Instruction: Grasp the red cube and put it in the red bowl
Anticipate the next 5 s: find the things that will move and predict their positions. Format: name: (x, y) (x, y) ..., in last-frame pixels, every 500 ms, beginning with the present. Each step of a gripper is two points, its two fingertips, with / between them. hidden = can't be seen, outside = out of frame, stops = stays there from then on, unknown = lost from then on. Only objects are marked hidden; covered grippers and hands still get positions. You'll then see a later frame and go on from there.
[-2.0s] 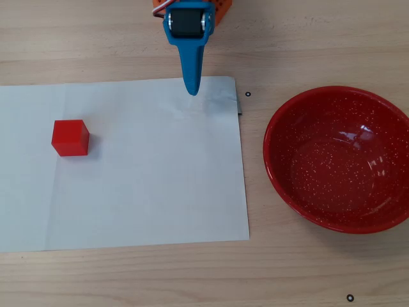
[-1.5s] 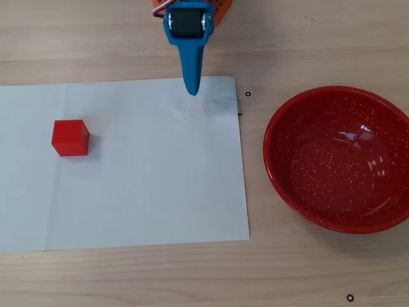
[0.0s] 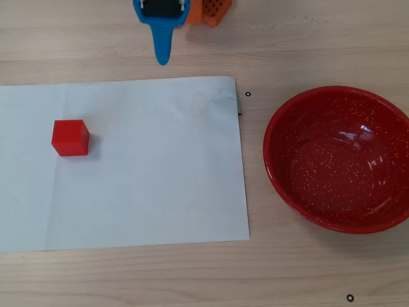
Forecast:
blue robot gripper: (163, 64)/(164, 59) (120, 70)/(123, 65) (86, 91)/(91, 79) (62, 118)/(71, 88) (43, 160)/(64, 101) (48, 177)/(71, 110) (57, 189)/(76, 118) (65, 196)/(81, 123) (66, 198)/(81, 124) (63, 195)/(79, 123) (61, 188)/(77, 120)

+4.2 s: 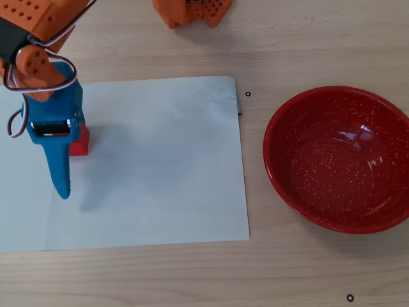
red cube: (70, 138) (70, 138) (69, 135) (68, 132) (67, 128) (112, 128) (168, 129) (258, 121) (347, 125) (350, 159) (342, 172)
blue robot gripper: (65, 198)/(81, 124) (62, 193)/(79, 122) (62, 182)/(76, 119) (64, 167)/(74, 117) (67, 152)/(71, 115) (113, 152)/(115, 116) (171, 155)/(169, 117) (267, 147)/(253, 110) (366, 147)/(336, 113) (369, 167)/(338, 136) (338, 133)/(316, 113)

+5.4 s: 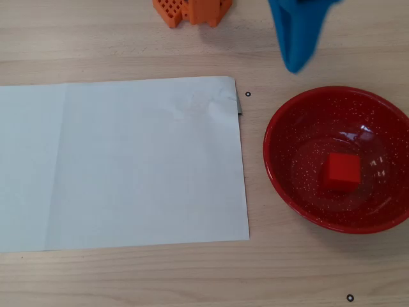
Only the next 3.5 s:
blue robot gripper: (295, 71)/(291, 65) (202, 44)/(202, 40) (182, 80)/(183, 75) (183, 91)/(184, 86) (185, 97)/(185, 92) (186, 96)/(186, 91) stops

